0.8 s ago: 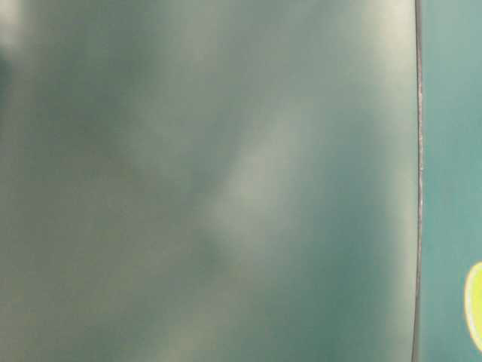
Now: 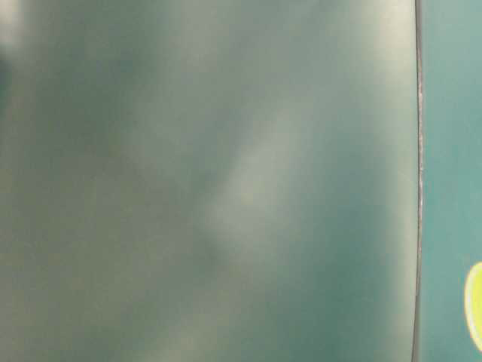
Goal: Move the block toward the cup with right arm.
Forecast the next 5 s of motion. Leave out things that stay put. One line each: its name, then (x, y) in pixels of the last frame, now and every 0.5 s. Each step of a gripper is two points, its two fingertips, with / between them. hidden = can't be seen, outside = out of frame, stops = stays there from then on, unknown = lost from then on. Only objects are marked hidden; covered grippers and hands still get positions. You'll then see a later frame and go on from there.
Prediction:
black gripper with orange fingertips: outside outside outside outside outside outside outside (389, 180)/(397, 170) (386, 247)/(394, 238) (382, 313)/(391, 305) (382, 324)/(391, 316)

